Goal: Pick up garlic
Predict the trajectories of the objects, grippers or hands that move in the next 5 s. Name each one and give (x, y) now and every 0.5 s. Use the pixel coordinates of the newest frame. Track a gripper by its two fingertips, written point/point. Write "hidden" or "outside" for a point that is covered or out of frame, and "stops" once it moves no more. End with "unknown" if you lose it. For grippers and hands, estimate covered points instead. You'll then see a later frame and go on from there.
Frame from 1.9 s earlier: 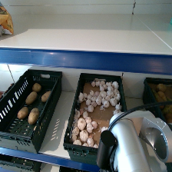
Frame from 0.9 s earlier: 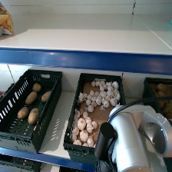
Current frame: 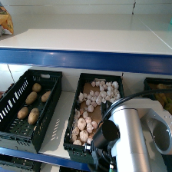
robot gripper: (88, 155)/(104, 158) (87, 140)/(104, 142) (87, 134)/(103, 136) (87, 131)/(102, 133) (86, 128)/(100, 131) (85, 126)/(98, 128) (83, 127)/(96, 129) (84, 128)/(95, 130) (86, 128)/(94, 130) (86, 127)/(93, 129) (85, 124)/(92, 125)

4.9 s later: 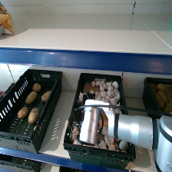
robot gripper: (85, 124)/(92, 125) (86, 124)/(93, 125) (87, 125)/(94, 126) (87, 129)/(95, 130) (87, 134)/(95, 135) (87, 139)/(94, 141) (85, 153)/(93, 155) outside outside outside outside

